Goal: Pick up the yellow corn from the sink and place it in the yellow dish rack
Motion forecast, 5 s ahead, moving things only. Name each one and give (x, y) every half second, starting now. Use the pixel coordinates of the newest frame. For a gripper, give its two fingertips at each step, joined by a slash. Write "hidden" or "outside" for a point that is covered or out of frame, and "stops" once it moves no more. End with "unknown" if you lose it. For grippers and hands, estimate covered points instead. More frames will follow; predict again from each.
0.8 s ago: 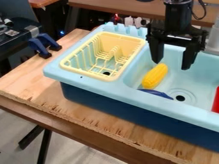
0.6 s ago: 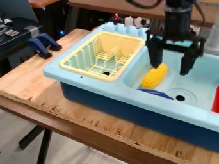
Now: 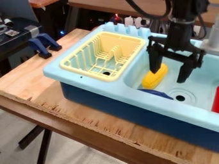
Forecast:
yellow toy corn: (155, 76) (155, 76) (155, 76) (154, 77) (155, 68) (158, 43) (110, 43) (87, 55) (99, 65) (102, 66) (103, 67)
black robot gripper: (154, 73)/(180, 83) (147, 74)/(171, 83) (143, 75)/(165, 83) (144, 78)/(161, 84) (145, 69)/(161, 76) (146, 45)/(165, 53) (99, 46)/(117, 50) (77, 56)/(94, 58) (91, 64)/(106, 66) (88, 68)/(107, 70) (87, 55)/(112, 55)

